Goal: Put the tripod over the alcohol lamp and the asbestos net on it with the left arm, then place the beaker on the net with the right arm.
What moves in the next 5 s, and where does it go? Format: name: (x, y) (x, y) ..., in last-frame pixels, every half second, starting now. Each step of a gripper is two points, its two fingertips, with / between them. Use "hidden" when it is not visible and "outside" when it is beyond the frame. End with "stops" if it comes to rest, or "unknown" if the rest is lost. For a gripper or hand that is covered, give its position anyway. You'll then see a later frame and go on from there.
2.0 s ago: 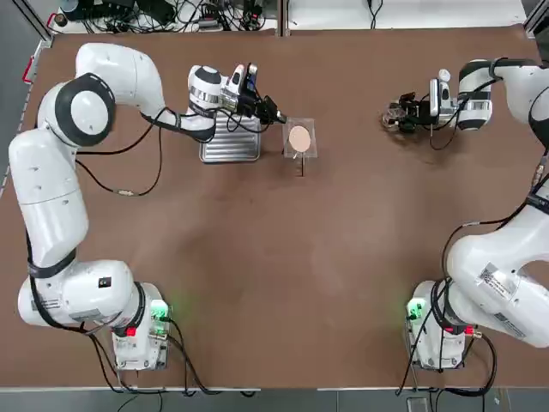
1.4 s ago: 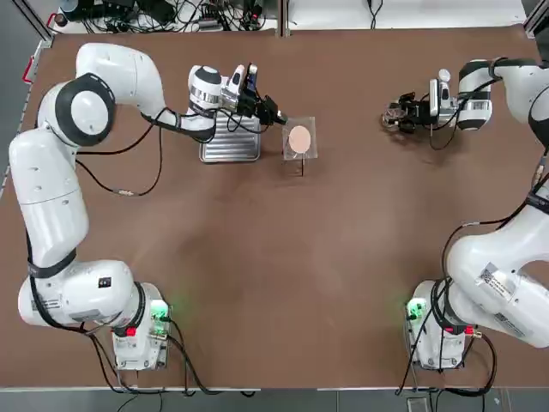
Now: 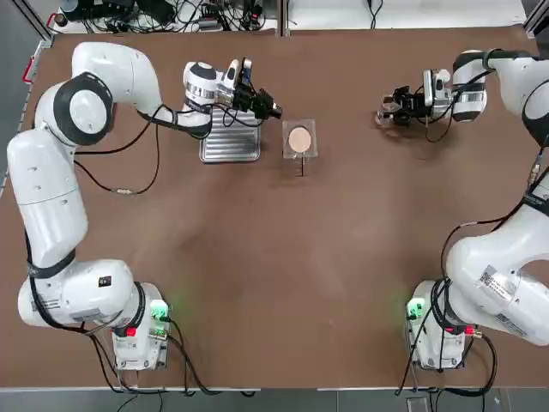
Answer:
clear glass beaker: (383, 111) (379, 99) (368, 77) (352, 69) (330, 73) (315, 90) (306, 105) (302, 115) (301, 120) (300, 127) (299, 133)
left gripper: (281, 109)/(280, 117) (280, 105)/(277, 112) (253, 90)/(250, 97) (219, 85)/(215, 92) (191, 84)/(186, 90) (167, 77)/(161, 83) (156, 64)/(143, 70) (150, 44)/(127, 50) (142, 26)/(116, 33) (144, 25)/(117, 34) (142, 22)/(116, 31)
right gripper: (382, 114)/(383, 100) (377, 104)/(379, 88) (364, 84)/(366, 67) (347, 77)/(349, 59) (325, 82)/(328, 65) (310, 98)/(312, 81) (301, 114)/(303, 97) (296, 124)/(299, 105) (296, 130)/(298, 111) (296, 137)/(298, 117) (296, 142)/(298, 122)

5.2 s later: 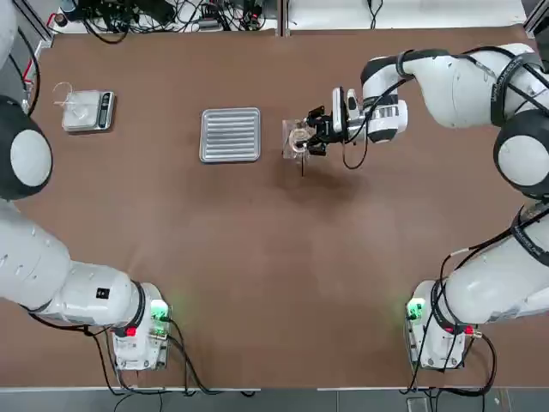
right gripper: (296, 144)/(298, 124) (295, 145)/(297, 126) (294, 142)/(297, 123) (295, 142)/(297, 122) (296, 144)/(298, 118) (301, 140)/(303, 111) (308, 132)/(311, 104) (316, 124)/(319, 97) (345, 94)/(350, 64) (374, 65)/(380, 31) (391, 47)/(399, 11)

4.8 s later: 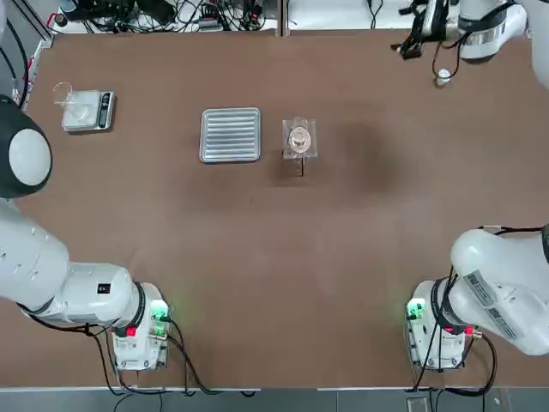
right gripper: (391, 47)/(399, 11) outside outside outside outside outside outside outside outside (431, 4)/(463, 7) (431, 5)/(464, 6)

